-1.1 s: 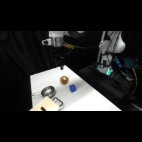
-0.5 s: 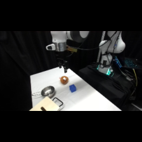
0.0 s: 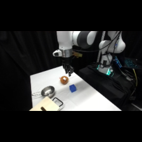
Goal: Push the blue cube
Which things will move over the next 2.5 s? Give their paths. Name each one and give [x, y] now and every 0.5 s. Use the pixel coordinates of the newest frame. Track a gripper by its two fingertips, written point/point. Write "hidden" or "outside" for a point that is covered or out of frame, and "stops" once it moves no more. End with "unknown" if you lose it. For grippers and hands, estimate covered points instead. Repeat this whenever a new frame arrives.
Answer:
black robot gripper: [70, 76]/[67, 73] [71, 78]/[70, 78] [73, 83]/[72, 83] [74, 87]/[73, 86] [73, 86]/[73, 85] [72, 77]/[71, 76]

